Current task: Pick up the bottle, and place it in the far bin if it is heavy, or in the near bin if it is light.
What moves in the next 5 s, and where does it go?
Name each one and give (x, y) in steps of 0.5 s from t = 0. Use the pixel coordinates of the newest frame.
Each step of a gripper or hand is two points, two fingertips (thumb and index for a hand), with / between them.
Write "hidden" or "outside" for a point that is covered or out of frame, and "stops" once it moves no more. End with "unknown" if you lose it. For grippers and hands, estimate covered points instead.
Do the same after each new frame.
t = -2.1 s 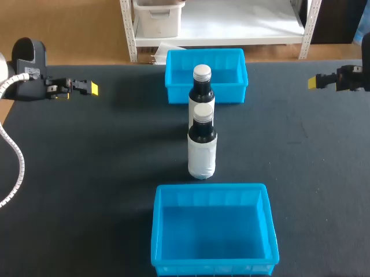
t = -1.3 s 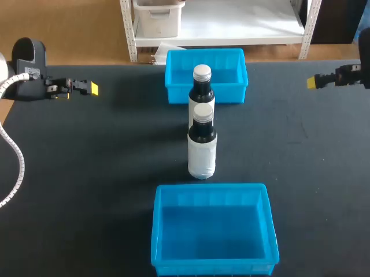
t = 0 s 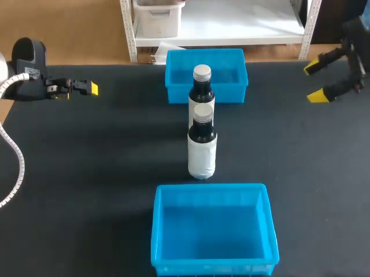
dark bottle with white label and cap: (202, 143) (202, 143) (202, 143) (202, 143) (202, 143) (202, 143) (202, 143) (202, 143) (202, 143) (204, 140) (213, 123)
human hand: outside outside (285, 32)/(290, 38) (242, 23)/(248, 29) (188, 16)/(195, 23) outside outside outside outside outside outside
robot's right gripper: (309, 98)/(306, 73) (279, 108)/(277, 82) (249, 124)/(247, 97) (225, 131)/(220, 104) (210, 138)/(206, 112) (199, 140)/(197, 115) (195, 141)/(194, 116) (197, 140)/(196, 115) (196, 132)/(196, 120) (198, 131)/(198, 119) (207, 110)/(207, 98)

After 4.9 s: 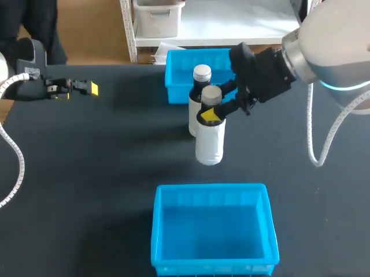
dark bottle with white label and cap: (210, 128) (221, 106) (216, 110) (212, 123) (235, 112) (273, 108) (298, 107) (297, 115) (257, 140) (213, 166) (195, 183)
robot's right gripper: (204, 116)/(205, 103) (214, 94)/(215, 81) (208, 96)/(208, 82) (199, 114)/(199, 99) (221, 100)/(223, 85) (270, 94)/(274, 81) (295, 92)/(301, 78) (294, 99)/(300, 85) (254, 129)/(256, 110) (208, 156)/(206, 137) (190, 174)/(185, 157)

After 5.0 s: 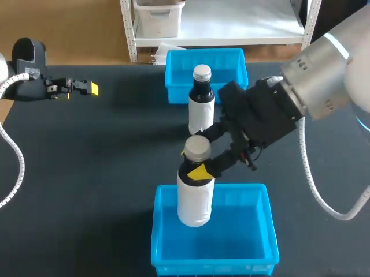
dark bottle with white label and cap: (195, 183) (195, 193) (193, 195) (190, 197) stops
robot's right gripper: (190, 174)/(185, 157) (191, 187)/(183, 170) (186, 193)/(177, 177) (184, 194)/(174, 179) (199, 191)/(180, 161) (244, 150)/(236, 122) (247, 113)/(250, 87) (219, 98)/(222, 74) (204, 98)/(204, 75) (201, 97)/(199, 75) (198, 94)/(195, 77)

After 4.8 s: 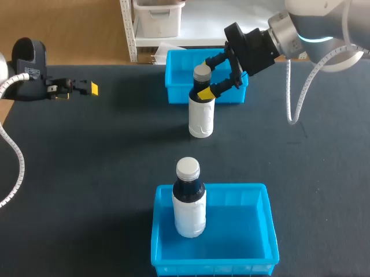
dark bottle with white label and cap: (202, 103) (202, 103) (209, 94) (232, 87) (260, 84) (278, 78) (291, 68) (291, 55) (268, 37) (236, 32) (216, 35)
robot's right gripper: (200, 96)/(197, 75) (197, 91)/(196, 82) (200, 84)/(198, 73) (226, 70)/(223, 59) (257, 71)/(255, 60) (280, 67)/(280, 56) (294, 61)/(294, 50) (294, 41)/(293, 29) (264, 26)/(262, 15) (232, 17)/(231, 7) (210, 19)/(210, 10)

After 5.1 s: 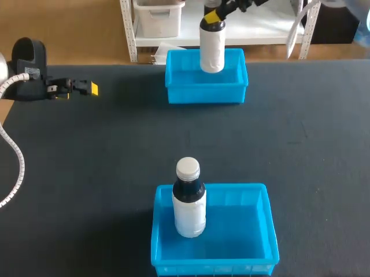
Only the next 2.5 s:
dark bottle with white label and cap: (213, 36) (195, 39) (193, 47) (191, 53) (190, 56) (190, 58)
robot's right gripper: (206, 19)/(207, 11) (189, 23)/(192, 15) (186, 33)/(189, 25) (184, 39)/(188, 31) (183, 42)/(188, 34) (183, 45)/(187, 37)

